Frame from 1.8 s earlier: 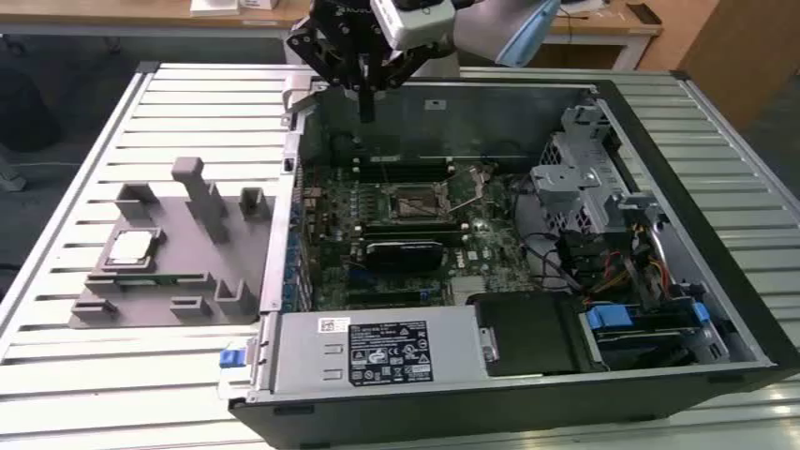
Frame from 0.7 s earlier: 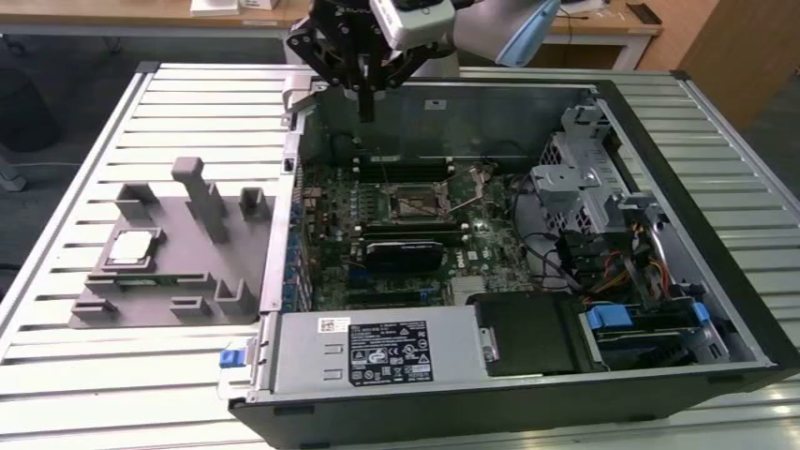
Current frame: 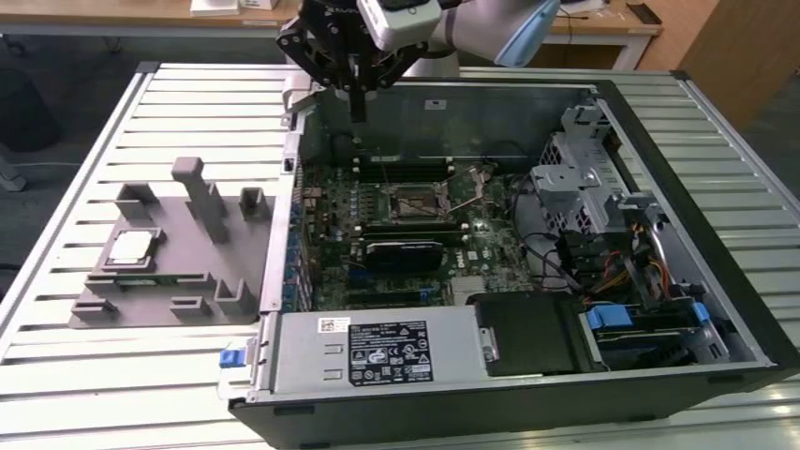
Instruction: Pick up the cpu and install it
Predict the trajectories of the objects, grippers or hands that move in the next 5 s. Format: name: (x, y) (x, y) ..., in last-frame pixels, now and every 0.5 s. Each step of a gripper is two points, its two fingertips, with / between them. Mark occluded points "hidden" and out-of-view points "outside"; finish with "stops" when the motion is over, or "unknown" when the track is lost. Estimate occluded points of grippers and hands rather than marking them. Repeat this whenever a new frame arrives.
gripper: (359, 126)/(359, 126) (349, 126)/(348, 126) (336, 126)/(336, 126) (323, 128)/(323, 128) (311, 129)/(310, 129) (299, 130)/(298, 130) (286, 132)/(286, 132) (275, 133)/(274, 133) (264, 136)/(264, 136) (256, 140)/(255, 140) (246, 144)/(245, 144)

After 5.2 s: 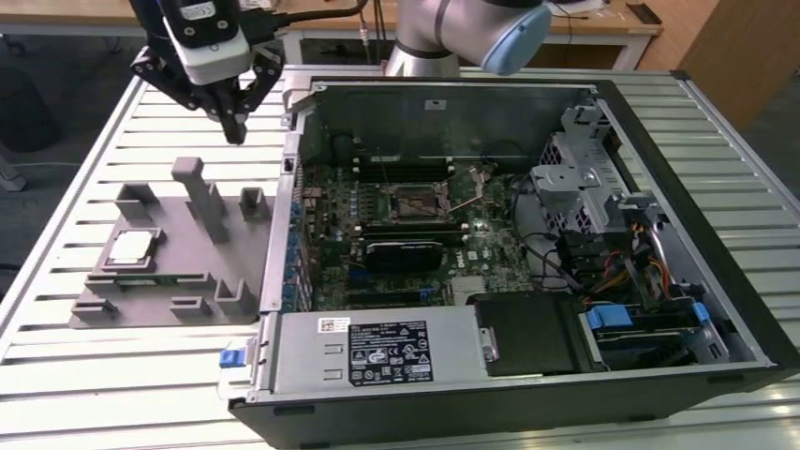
gripper: (241, 145)/(241, 145) (230, 149)/(229, 149) (218, 153)/(217, 153) (205, 157)/(205, 157) (192, 160)/(191, 160) (179, 164)/(178, 164) (167, 167)/(166, 167) (155, 171)/(155, 171) (144, 175)/(144, 175) (135, 179)/(135, 179) (134, 180)/(133, 180)

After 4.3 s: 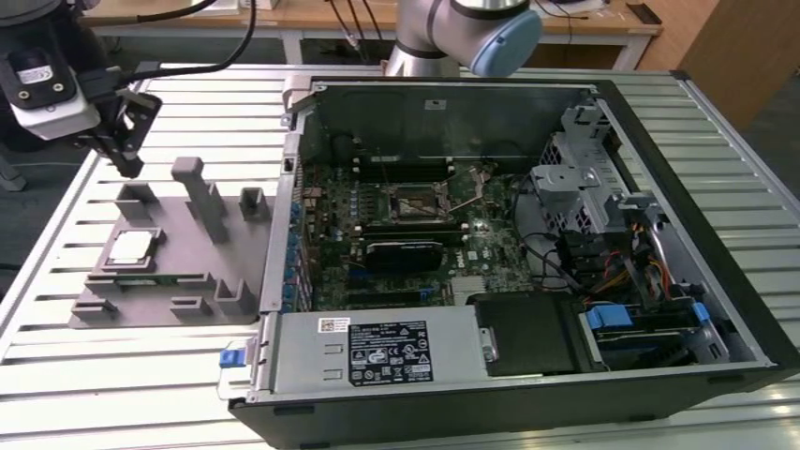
gripper: (138, 178)/(138, 178) (134, 180)/(133, 180) (134, 180)/(133, 180) (134, 180)/(133, 180) (134, 180)/(133, 180) (132, 182)/(132, 182) (130, 186)/(129, 186) (129, 190)/(128, 190) (125, 195)/(125, 195) (121, 199)/(120, 199) (117, 204)/(117, 204)

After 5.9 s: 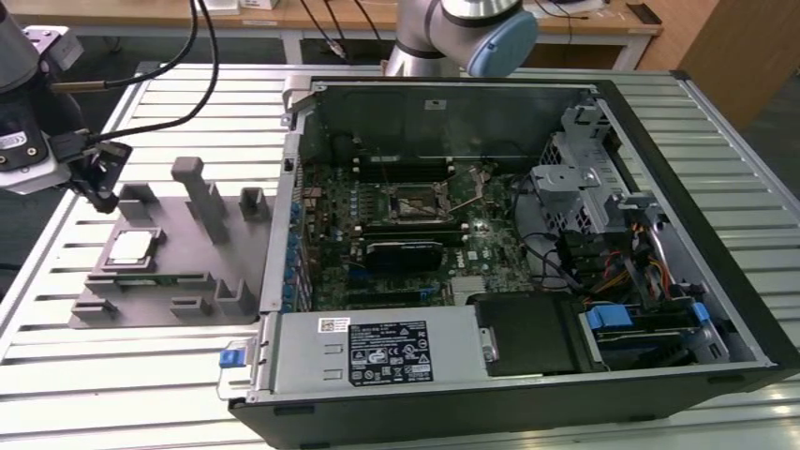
gripper: (115, 212)/(115, 212) (116, 217)/(115, 217) (117, 221)/(117, 221) (120, 226)/(120, 226) (123, 230)/(122, 230) (125, 235)/(125, 235) (128, 239)/(127, 239) (131, 242)/(130, 242) (134, 244)/(134, 244) stops

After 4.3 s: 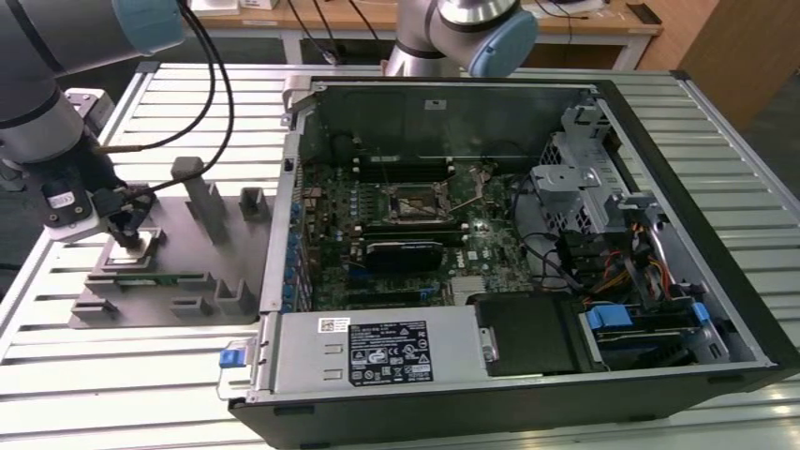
gripper: (135, 245)/(135, 245) (136, 245)/(135, 245) (143, 245)/(128, 245) (149, 245)/(121, 244) (153, 245)/(116, 243) (154, 246)/(116, 245) stops

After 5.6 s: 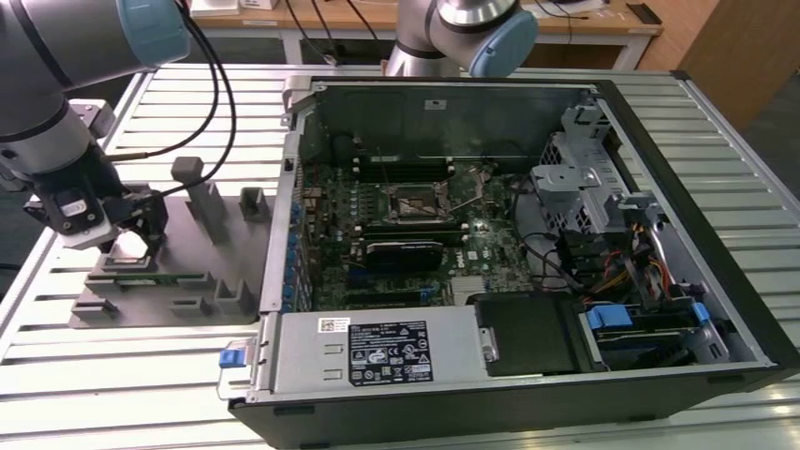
silver square CPU: (131, 246) (131, 246) (131, 246) (130, 246) (130, 246) (128, 243) (125, 239) (122, 234) (118, 229) (114, 224) (111, 220)
gripper: (158, 249)/(115, 250) (158, 250)/(115, 250) (158, 250)/(115, 250) (155, 251)/(120, 251) (154, 251)/(120, 251) (152, 248)/(117, 248) (151, 245)/(115, 245) (148, 241)/(112, 241) (145, 237)/(109, 237) (142, 233)/(105, 233) (138, 227)/(100, 227)

